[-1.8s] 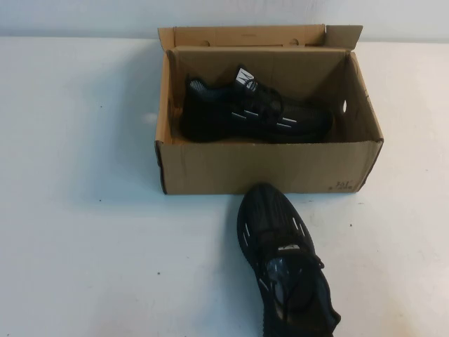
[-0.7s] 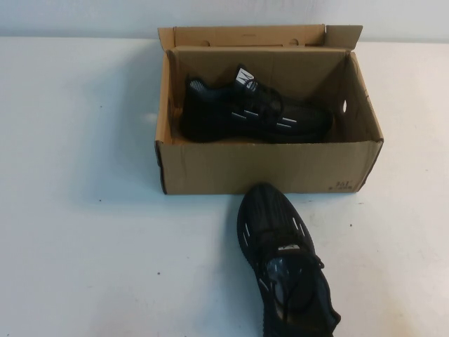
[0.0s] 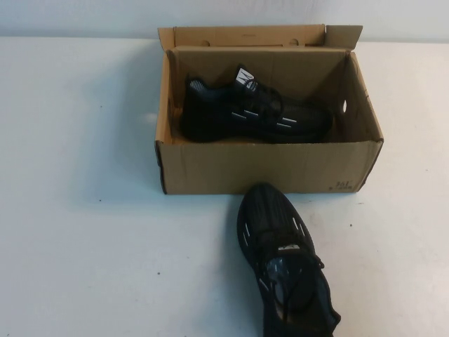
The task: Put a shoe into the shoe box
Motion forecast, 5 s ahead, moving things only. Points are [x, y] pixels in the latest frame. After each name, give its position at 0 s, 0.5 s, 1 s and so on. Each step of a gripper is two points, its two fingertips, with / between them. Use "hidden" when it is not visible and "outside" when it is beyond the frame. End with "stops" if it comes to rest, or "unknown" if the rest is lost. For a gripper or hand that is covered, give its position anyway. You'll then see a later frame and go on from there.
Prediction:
robot's left gripper: outside outside outside outside outside outside outside [10, 228]/[10, 228] [29, 239]/[29, 239] [28, 238]/[29, 238] [39, 236]/[39, 236]
robot's right gripper: outside outside outside outside outside [407, 193]/[407, 193] [404, 234]/[404, 234] [305, 245]/[309, 243] [256, 281]/[283, 273] [251, 293]/[269, 289] [273, 270]/[273, 270]

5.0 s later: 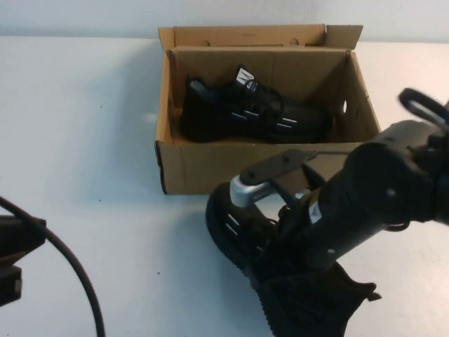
black sneaker: [288, 268] [308, 249] [329, 230] [335, 218] [320, 212] [304, 202] [298, 203] [301, 207] [305, 211] stops
robot's left gripper: [39, 236]/[39, 236] [108, 244]/[108, 245] [207, 220]/[207, 220] [204, 206]/[223, 190] [224, 217]/[242, 183] [229, 213]/[242, 184] [231, 202]/[235, 195] [231, 205]/[235, 200] [231, 205]/[235, 201] [232, 203]/[236, 199] [229, 195]/[233, 193]
robot's right gripper: [273, 270]/[273, 270] [334, 227]/[334, 226] [365, 227]/[365, 226] [390, 229]/[390, 228] [355, 219]/[355, 218] [344, 219]/[344, 217] [331, 216]/[331, 215] [311, 239]/[324, 194] [302, 248]/[318, 197] [320, 209]/[343, 165] [304, 138]/[337, 119]

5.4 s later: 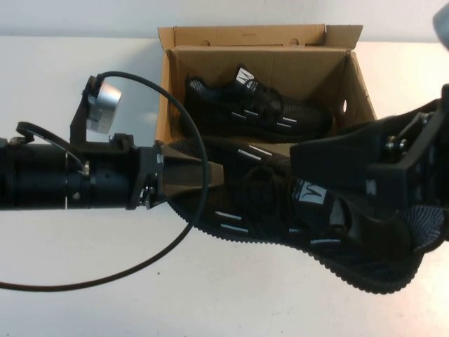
black sneaker: [306, 211] [297, 193] [293, 185] [291, 183] [293, 180] [329, 202] [327, 161] [305, 107] [273, 94] [263, 125] [261, 138]
robot's left gripper: [228, 191]/[232, 190] [226, 172]/[231, 172] [223, 169]/[228, 168] [223, 167]/[227, 167] [226, 178]/[242, 171] [193, 142]/[214, 154] [176, 156]/[177, 158] [81, 143]/[81, 143] [50, 180]/[50, 180] [50, 180]/[50, 180] [48, 174]/[48, 174]
robot's right gripper: [299, 155]/[340, 144] [312, 156]/[353, 170] [273, 165]/[314, 184] [255, 173]/[267, 178] [262, 179]/[264, 179] [301, 192]/[302, 192] [338, 165]/[339, 165] [278, 91]/[279, 92] [253, 67]/[254, 67] [247, 107]/[247, 107] [245, 136]/[246, 136]

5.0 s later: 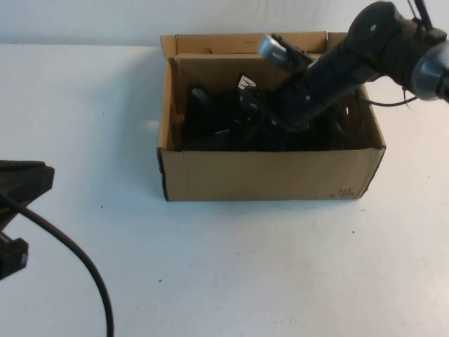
robot's left gripper: [48, 174]/[48, 174] [48, 174]/[48, 174] [53, 187]/[53, 187] [62, 165]/[62, 165] [66, 142]/[67, 142] [75, 158]/[75, 158] [76, 157]/[76, 157] [76, 157]/[76, 157] [72, 159]/[72, 159] outside outside
robot's right gripper: [245, 136]/[246, 136] [240, 143]/[249, 147] [262, 103]/[288, 105] outside outside outside outside outside stops

